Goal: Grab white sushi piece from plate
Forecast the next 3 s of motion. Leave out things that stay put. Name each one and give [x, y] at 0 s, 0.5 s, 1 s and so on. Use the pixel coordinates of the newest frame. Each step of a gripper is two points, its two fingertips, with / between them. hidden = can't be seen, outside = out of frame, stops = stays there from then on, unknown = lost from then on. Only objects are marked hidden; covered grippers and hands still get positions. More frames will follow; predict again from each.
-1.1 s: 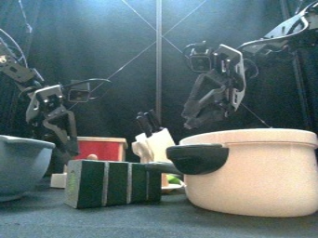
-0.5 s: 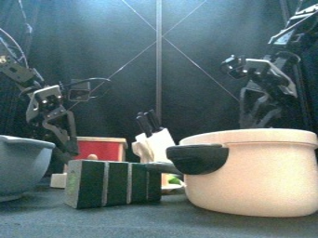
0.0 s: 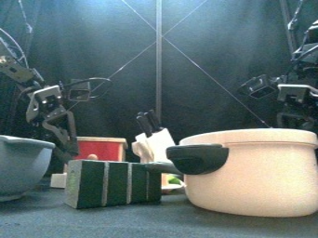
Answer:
right gripper: [268, 160]/[285, 159] [270, 162]/[289, 161] [271, 165]/[293, 164] [273, 165]/[296, 164] [274, 165]/[297, 164] [277, 166]/[297, 166] [281, 169]/[294, 168]

